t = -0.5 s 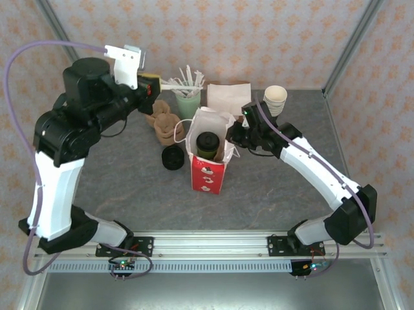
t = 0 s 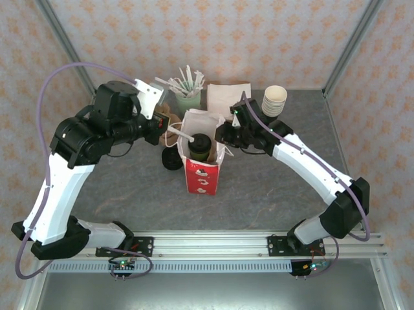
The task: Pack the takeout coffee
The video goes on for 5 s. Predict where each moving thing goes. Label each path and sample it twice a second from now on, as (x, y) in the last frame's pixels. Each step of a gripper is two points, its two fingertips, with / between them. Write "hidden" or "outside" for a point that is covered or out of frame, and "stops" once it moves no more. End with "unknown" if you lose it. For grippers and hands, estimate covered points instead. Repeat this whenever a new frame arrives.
white paper napkin: (228, 100) (228, 100) (228, 100) (228, 100) (228, 100) (228, 100) (229, 94) (230, 84) (231, 74) (219, 86) (204, 104)
robot's left gripper: (167, 119)/(167, 119) (188, 134)/(188, 134) (175, 126)/(188, 135) (167, 129)/(181, 138) (165, 134)/(179, 142) (167, 133)/(180, 141) (166, 134)/(179, 141) (166, 134)/(179, 141) (161, 134)/(175, 141) (163, 130)/(178, 134) (164, 134)/(180, 136)
robot's right gripper: (217, 136)/(221, 137) (219, 118)/(234, 120) (233, 94)/(248, 96) (220, 91)/(234, 92) (222, 96)/(237, 97) (225, 102)/(240, 103) (227, 102)/(236, 103) (229, 101)/(232, 101) (232, 76)/(234, 77) (238, 52)/(238, 52) (212, 108)/(213, 108)

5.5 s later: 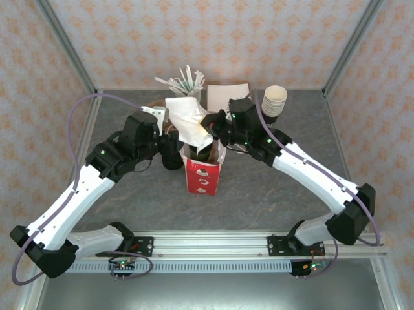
white paper napkin: (190, 121) (190, 131) (196, 138) (195, 137) (201, 141) (208, 147) stops
robot's left gripper: (165, 134)/(180, 135) (165, 133)/(180, 135) (163, 133)/(178, 134) (162, 132)/(177, 134) (160, 132)/(176, 133) (160, 132)/(175, 134) (123, 125)/(152, 122) (99, 156)/(124, 148) (114, 154)/(137, 147) (119, 146)/(142, 142) (119, 146)/(142, 142)
robot's right gripper: (201, 122)/(201, 123) (202, 132)/(203, 132) (207, 142)/(208, 143) (201, 134)/(209, 135) (200, 126)/(214, 128) (195, 135)/(204, 135) (228, 109)/(245, 110) (292, 144)/(317, 154) (290, 148)/(312, 156) (282, 142)/(303, 148) (282, 142)/(303, 148)

